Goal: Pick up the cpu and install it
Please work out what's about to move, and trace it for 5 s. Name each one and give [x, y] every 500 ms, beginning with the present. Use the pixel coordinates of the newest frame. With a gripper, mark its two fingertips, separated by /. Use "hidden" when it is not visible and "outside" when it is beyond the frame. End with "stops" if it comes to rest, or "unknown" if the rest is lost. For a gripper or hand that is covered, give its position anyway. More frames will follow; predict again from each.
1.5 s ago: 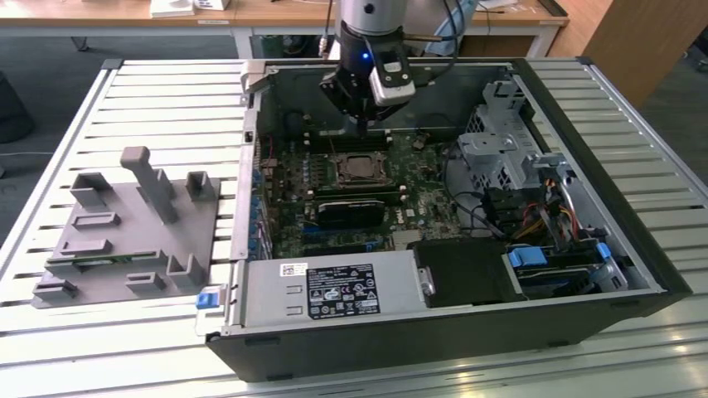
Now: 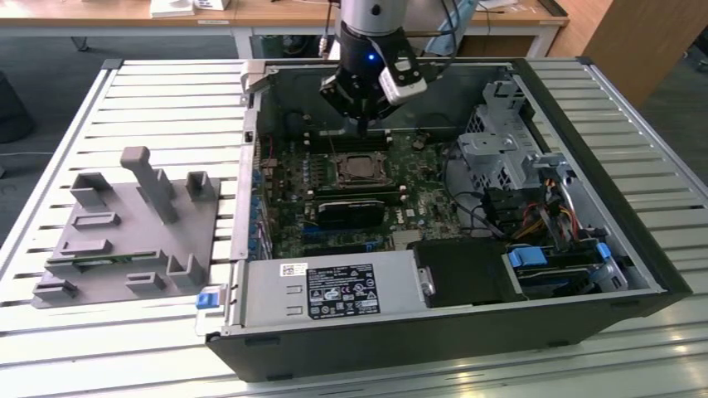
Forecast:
gripper: [361, 143]/[360, 143] [361, 143]/[360, 143] [360, 143]/[360, 143] [355, 143]/[355, 143] [353, 143]/[352, 143] [350, 144]/[349, 144] [346, 144]/[346, 144] [343, 144]/[342, 144] [340, 145]/[339, 145] [337, 145]/[336, 145] [333, 145]/[333, 145]

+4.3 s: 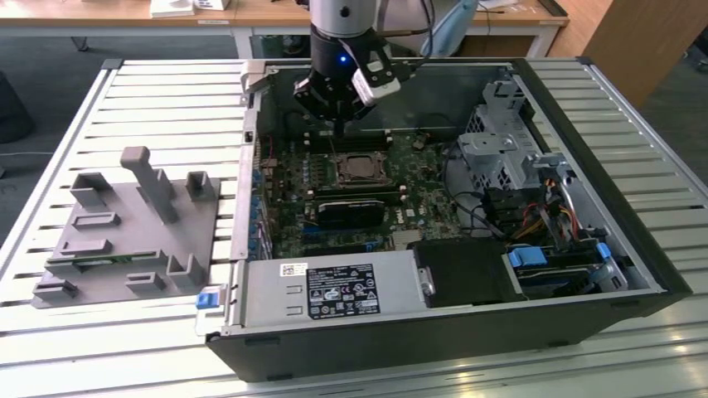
gripper: [338, 145]/[337, 145] [334, 145]/[334, 145] [330, 146]/[329, 146] [324, 146]/[324, 146] [321, 145]/[321, 145] [319, 141]/[319, 141] [319, 139]/[319, 139] [324, 139]/[324, 139] stops

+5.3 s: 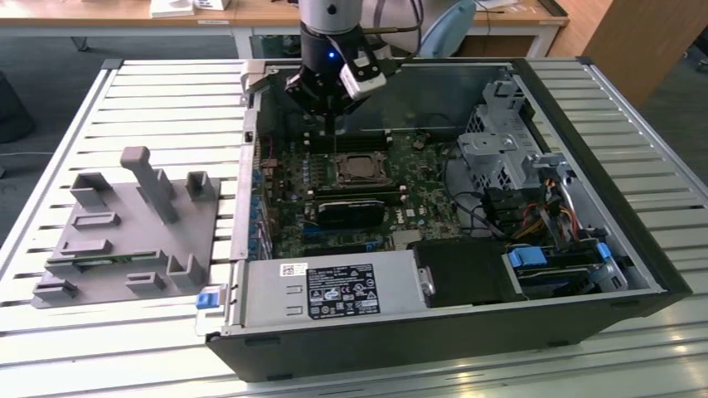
metal CPU socket retention lever: [335, 145] [335, 145] [337, 145] [343, 145] [353, 146] stops
gripper: [329, 139]/[329, 139] [330, 139]/[329, 139] [333, 139]/[332, 139] [337, 139]/[337, 139] [340, 137]/[339, 137] [340, 139]/[340, 139] [346, 142]/[346, 142] stops

